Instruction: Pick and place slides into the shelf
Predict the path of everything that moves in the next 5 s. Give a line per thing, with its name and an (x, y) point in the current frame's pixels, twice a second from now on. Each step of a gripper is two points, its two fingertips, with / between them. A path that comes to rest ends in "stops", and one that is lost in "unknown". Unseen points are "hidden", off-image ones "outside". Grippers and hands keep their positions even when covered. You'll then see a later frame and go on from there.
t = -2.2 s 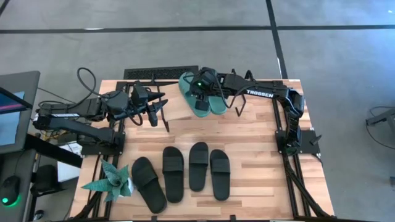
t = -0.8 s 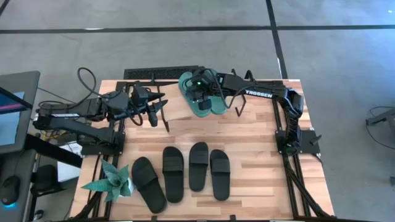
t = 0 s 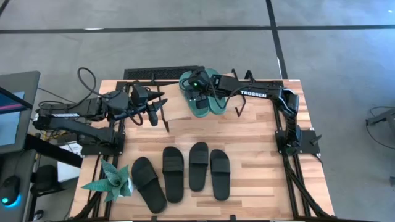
robot's right gripper: (192, 87)/(192, 86) (194, 86)/(194, 86) (195, 87)/(195, 87) (195, 88)/(195, 87) (195, 89)/(195, 87) (194, 91)/(194, 87) (194, 93)/(193, 88) (194, 91)/(193, 86) (205, 99)/(203, 94) (215, 111)/(214, 105) (221, 126)/(219, 119)

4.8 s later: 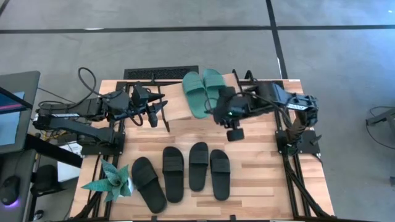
robot's left gripper: (166, 95)/(169, 101) (166, 97)/(169, 102) (167, 98)/(169, 103) (167, 98)/(169, 103) (167, 97)/(169, 103) (167, 98)/(169, 103) (169, 104)/(171, 110) (170, 107)/(171, 113) (170, 107)/(171, 113) (170, 108)/(171, 114) (177, 125)/(177, 132)
robot's right gripper: (219, 120)/(218, 114) (220, 133)/(219, 126) (227, 136)/(224, 128) (228, 139)/(227, 132) (230, 147)/(229, 143) (232, 162)/(233, 158) (222, 181)/(222, 176) (220, 178)/(221, 174) (221, 174)/(222, 170) (220, 171)/(221, 167) (230, 154)/(231, 150)

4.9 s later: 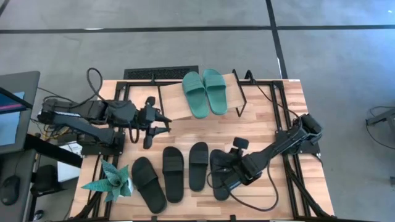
black slide sandal: (220, 175) (220, 175) (220, 175) (220, 175) (220, 174) (222, 173) (231, 168) (234, 160) (236, 151) (238, 142) (236, 139)
robot's left gripper: (173, 122)/(173, 130) (187, 131)/(188, 138) (174, 123)/(175, 130) (166, 115)/(167, 122) (164, 113)/(166, 120) (164, 113)/(166, 120) (164, 111)/(166, 118) (165, 111)/(167, 118) (166, 110)/(168, 117) (166, 108)/(168, 115) (165, 106)/(168, 113)
robot's right gripper: (227, 157)/(229, 153) (236, 152)/(238, 147) (226, 170)/(228, 160) (220, 176)/(221, 168) (222, 173)/(223, 166) (221, 168)/(222, 165) (234, 158)/(234, 158) (238, 146)/(238, 146) (241, 138)/(241, 138) (237, 132)/(237, 132) (236, 129)/(236, 129)

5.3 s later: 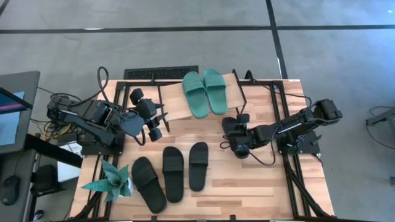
robot's right gripper: (234, 127)/(234, 127) (236, 125)/(236, 124) (236, 127)/(236, 124) (236, 126)/(236, 124) (237, 126)/(237, 124) (236, 128)/(236, 125) (238, 132)/(238, 129) (241, 142)/(242, 139) (245, 156)/(245, 154) stops

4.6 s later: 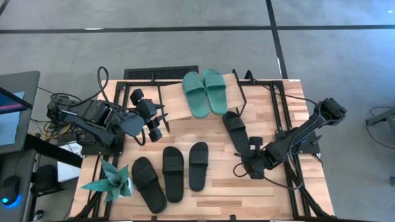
black slide sandal: (237, 133) (237, 133) (237, 133) (237, 133) (236, 130) (233, 124) (231, 117) (228, 110) stops
robot's right gripper: (248, 159)/(248, 159) (246, 155)/(246, 155) (243, 152)/(243, 152) (246, 157)/(246, 157) (244, 153)/(244, 153) (239, 147)/(239, 147) (235, 139)/(235, 139) (233, 131)/(233, 131) (231, 127)/(231, 127) (231, 127)/(231, 127) (234, 141)/(234, 141)

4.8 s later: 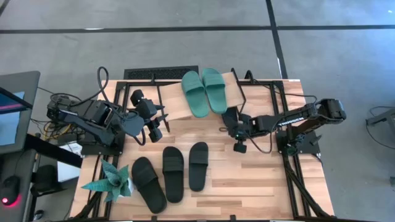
black slide sandal: (198, 166) (198, 166) (198, 166) (198, 166) (198, 166) (198, 166) (200, 166) (206, 164) (218, 164) (228, 163) (231, 160)
robot's left gripper: (165, 107)/(169, 114) (166, 108)/(169, 115) (166, 111)/(169, 118) (166, 114)/(168, 121) (165, 114)/(167, 121) (164, 114)/(166, 121) (164, 114)/(166, 121) (164, 114)/(166, 121) (165, 114)/(167, 121) (165, 113)/(167, 120) (167, 111)/(169, 118)
robot's right gripper: (234, 135)/(234, 135) (231, 148)/(231, 148) (220, 160)/(220, 160) (204, 169)/(204, 166) (196, 168)/(197, 161) (196, 165)/(197, 160) (199, 162)/(200, 158) (209, 151)/(209, 151) (216, 150)/(216, 150) (233, 152)/(233, 152) (234, 149)/(234, 149)

